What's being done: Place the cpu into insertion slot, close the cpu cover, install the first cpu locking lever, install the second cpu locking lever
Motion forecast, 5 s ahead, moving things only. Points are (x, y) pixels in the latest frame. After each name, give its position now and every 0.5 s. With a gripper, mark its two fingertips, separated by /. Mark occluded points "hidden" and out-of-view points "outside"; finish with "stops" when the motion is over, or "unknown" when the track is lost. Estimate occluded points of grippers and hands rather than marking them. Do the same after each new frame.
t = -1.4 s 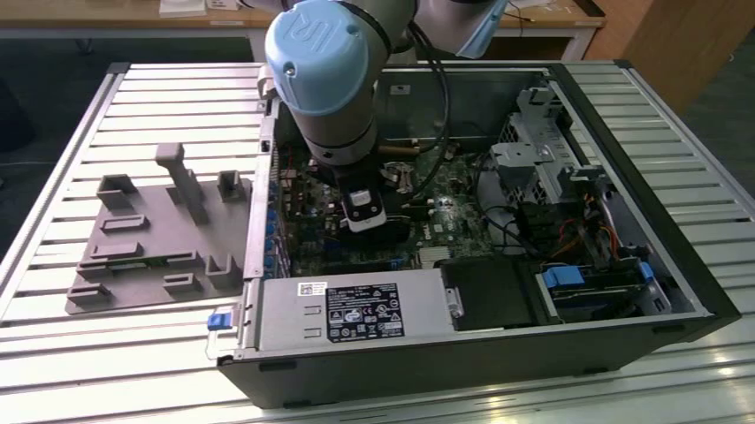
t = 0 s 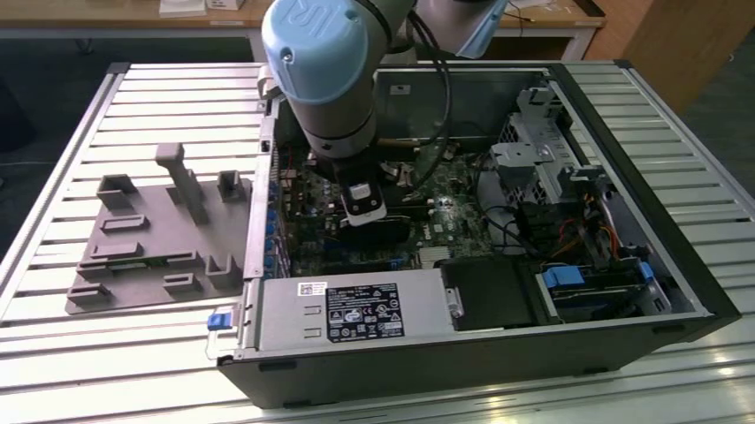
gripper: (361, 193)/(360, 193) (361, 188)/(361, 188) (363, 188)/(363, 188) (370, 191)/(369, 191) (378, 193)/(378, 193) (385, 195)/(385, 195) (387, 192)/(387, 192) (388, 188)/(387, 188) stops

